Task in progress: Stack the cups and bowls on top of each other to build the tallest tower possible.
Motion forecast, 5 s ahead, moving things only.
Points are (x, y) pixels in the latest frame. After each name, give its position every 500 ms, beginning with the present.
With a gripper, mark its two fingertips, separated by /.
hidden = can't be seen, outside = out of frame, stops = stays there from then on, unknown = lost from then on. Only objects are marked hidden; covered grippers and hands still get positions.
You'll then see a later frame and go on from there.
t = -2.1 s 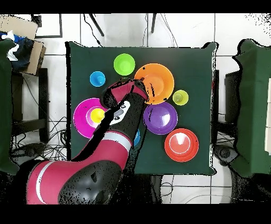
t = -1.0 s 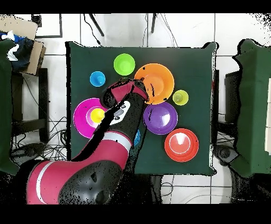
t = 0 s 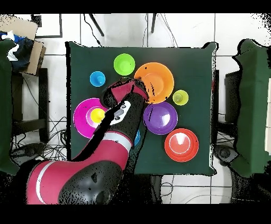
large orange bowl: (154, 83) (155, 79) (155, 79) (155, 87) (155, 94) (154, 96) (150, 97) (144, 102) (139, 102) (132, 103) (121, 107)
gripper: (136, 76)/(140, 76) (138, 75)/(138, 75) (138, 75)/(138, 75) (139, 79)/(139, 79) (141, 83)/(141, 83) (139, 83)/(139, 83) (136, 84)/(136, 84) (130, 89)/(130, 89) (124, 89)/(124, 89) (118, 90)/(118, 90) (107, 94)/(107, 94)

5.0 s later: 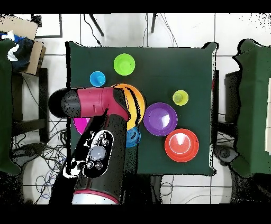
large orange bowl: (121, 107) (111, 112) (102, 115) (97, 117) (99, 120) (103, 123) (107, 122) (105, 122) (102, 121) (102, 121) (100, 122)
gripper: (105, 95)/(105, 95) (93, 100)/(93, 100) (86, 102)/(86, 102) (81, 104)/(81, 104) (86, 108)/(86, 108) (91, 110)/(91, 110) (91, 113)/(91, 113) (89, 112)/(89, 112) (87, 111)/(87, 111) (87, 111)/(87, 111) (85, 111)/(85, 111)

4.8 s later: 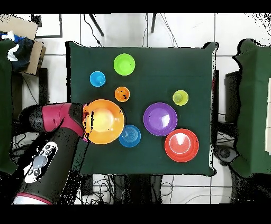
large orange bowl: (102, 122) (97, 123) (90, 126) (90, 126) (93, 122) (99, 117) stops
gripper: (87, 111)/(87, 111) (82, 112)/(82, 112) (76, 113)/(76, 113) (76, 113)/(76, 113) (79, 112)/(79, 112) (85, 106)/(85, 106) (87, 105)/(87, 105) (87, 105)/(87, 105) (87, 105)/(87, 105) (88, 104)/(88, 104) (90, 104)/(90, 104)

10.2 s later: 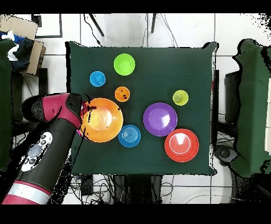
large orange bowl: (101, 120) (101, 120) (101, 120) (101, 120) (100, 119) (99, 117) (99, 117) (99, 116) (98, 115) (96, 114) (96, 113)
gripper: (88, 100)/(95, 105) (89, 100)/(95, 105) (89, 100)/(95, 105) (86, 101)/(93, 106) (81, 103)/(87, 107) (78, 104)/(84, 108) (78, 104)/(84, 108) (78, 105)/(84, 109) (75, 108)/(81, 113) (73, 110)/(80, 114) (72, 110)/(79, 115)

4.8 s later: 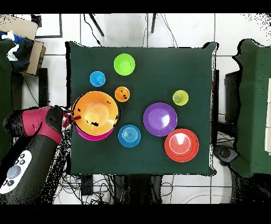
gripper: (72, 110)/(79, 115) (73, 110)/(79, 115) (72, 109)/(79, 114) (70, 110)/(77, 115) (66, 109)/(73, 114) (66, 107)/(74, 113) (90, 105)/(97, 112) (119, 104)/(125, 111) (127, 102)/(134, 109) (128, 99)/(135, 105) (128, 98)/(135, 104)

